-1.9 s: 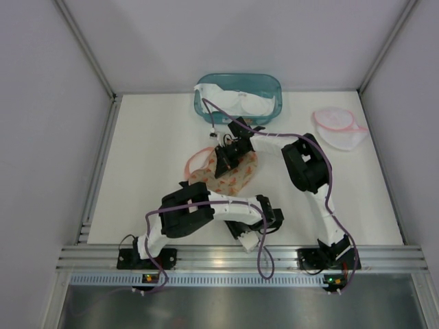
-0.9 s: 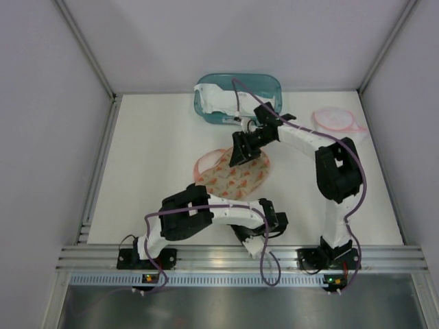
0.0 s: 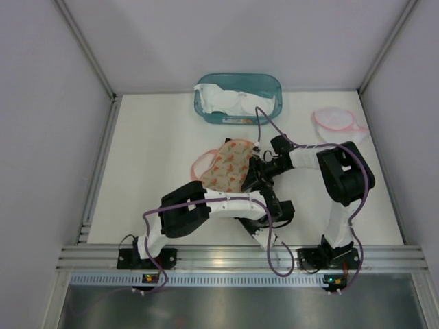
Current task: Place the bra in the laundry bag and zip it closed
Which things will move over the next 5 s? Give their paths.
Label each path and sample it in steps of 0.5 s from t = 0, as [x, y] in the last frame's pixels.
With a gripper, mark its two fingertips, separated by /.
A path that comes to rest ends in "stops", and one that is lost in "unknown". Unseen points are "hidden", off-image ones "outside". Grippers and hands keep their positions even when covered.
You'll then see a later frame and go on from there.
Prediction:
orange floral laundry bag: [227, 169] [226, 169] [225, 172] [223, 175] stops
robot's left gripper: [236, 214]/[236, 214] [236, 216]/[236, 216] [236, 223]/[236, 223] [236, 224]/[236, 224] [238, 220]/[238, 220] [260, 204]/[243, 223] [219, 172]/[222, 199] [225, 186]/[228, 211] [228, 193]/[229, 218] [226, 187]/[228, 211] [228, 191]/[228, 214]
robot's right gripper: [241, 190]/[249, 194] [243, 187]/[243, 187] [244, 182]/[244, 182] [245, 180]/[253, 184] [237, 194]/[243, 199] [235, 192]/[235, 193] [235, 193]/[235, 193] [235, 194]/[236, 194] stops

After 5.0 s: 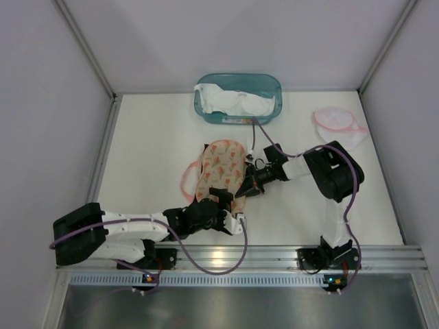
robot's left gripper: [227, 191]/[228, 213] [231, 189]/[231, 209] [231, 188]/[231, 208] [233, 193]/[232, 216] [242, 210]/[236, 224] [252, 217]/[241, 228] [246, 217]/[236, 226] [245, 214]/[237, 221] [238, 223]/[238, 223] [244, 218]/[231, 229] [241, 216]/[236, 221]

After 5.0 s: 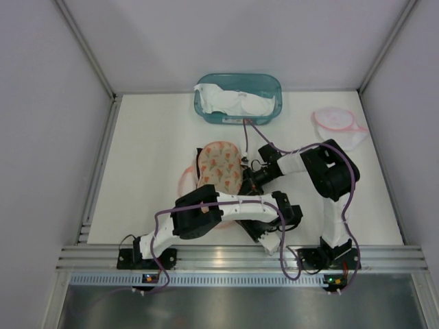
orange floral laundry bag: [217, 179] [221, 174] [224, 170] [224, 172] [225, 173] [227, 162] [234, 154] [234, 152] [234, 152] [230, 153] [229, 154]
robot's left gripper: [241, 216]/[236, 221] [237, 223]/[236, 224] [233, 239]/[233, 239] [244, 221]/[235, 228] [249, 218]/[235, 227] [232, 185]/[233, 208] [213, 199]/[222, 208] [215, 191]/[225, 193] [217, 186]/[220, 187] [214, 188]/[214, 188] [210, 193]/[210, 193]
robot's right gripper: [236, 201]/[236, 201] [237, 200]/[237, 200] [240, 187]/[240, 188] [242, 195]/[242, 195] [243, 198]/[243, 198] [237, 190]/[237, 190] [234, 177]/[234, 177] [230, 174]/[230, 175] [229, 174]/[229, 174] [229, 175]/[229, 176] [229, 176]/[231, 178]

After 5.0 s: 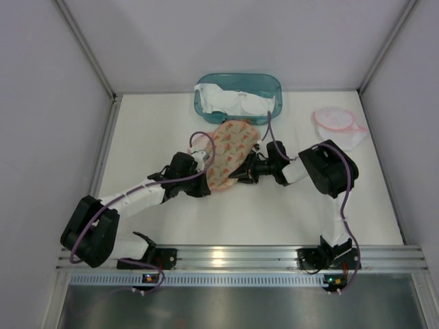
robot's left gripper: [210, 193]/[210, 193] [214, 189]/[214, 189] [230, 191]/[230, 191] [224, 194]/[224, 194] [223, 195]/[223, 195] [230, 196]/[230, 196] [237, 196]/[237, 196] [240, 196]/[240, 196] [230, 195]/[239, 196] [212, 178]/[228, 182] [224, 184]/[237, 178]
robot's right gripper: [229, 176]/[231, 178] [234, 176]/[240, 187] [232, 185]/[234, 189] [242, 188]/[242, 188] [246, 177]/[253, 187] [259, 171]/[267, 161] [245, 196]/[248, 179] [241, 196]/[241, 185] [241, 192]/[241, 191] stops

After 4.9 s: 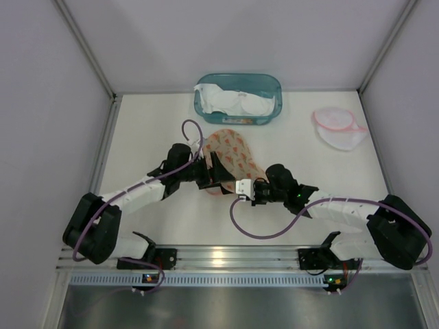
robot's left gripper: [222, 184]/[235, 179] [230, 186]/[242, 177] [224, 191]/[236, 181] [225, 191]/[237, 180] [227, 188]/[238, 177] [227, 190]/[239, 179] [233, 188]/[244, 177] [236, 191]/[247, 180] [247, 188]/[259, 177] [238, 192]/[250, 181] [213, 190]/[227, 183]

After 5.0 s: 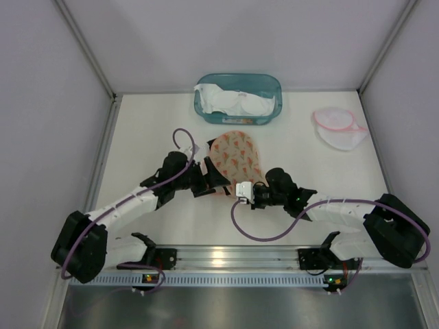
orange floral laundry bag: [236, 163] [235, 162] [235, 163] [235, 164] [235, 163] [229, 166] [225, 169] [226, 172] [230, 172] stops
robot's left gripper: [216, 190]/[229, 183] [221, 192]/[223, 193] [226, 197]/[231, 201] [229, 197]/[234, 200] [231, 197]/[231, 197] [215, 192]/[215, 192] [217, 191]/[217, 191] [222, 194]/[222, 194] [217, 189]/[217, 189] stops
robot's right gripper: [239, 198]/[239, 198] [235, 195]/[235, 195] [233, 196]/[233, 196] [233, 196]/[233, 196] [232, 196]/[232, 195] [236, 197]/[236, 196] [238, 198]/[240, 185] [231, 200]/[231, 195] [238, 187]/[238, 186] [253, 186]/[254, 176] [231, 187]/[232, 177]

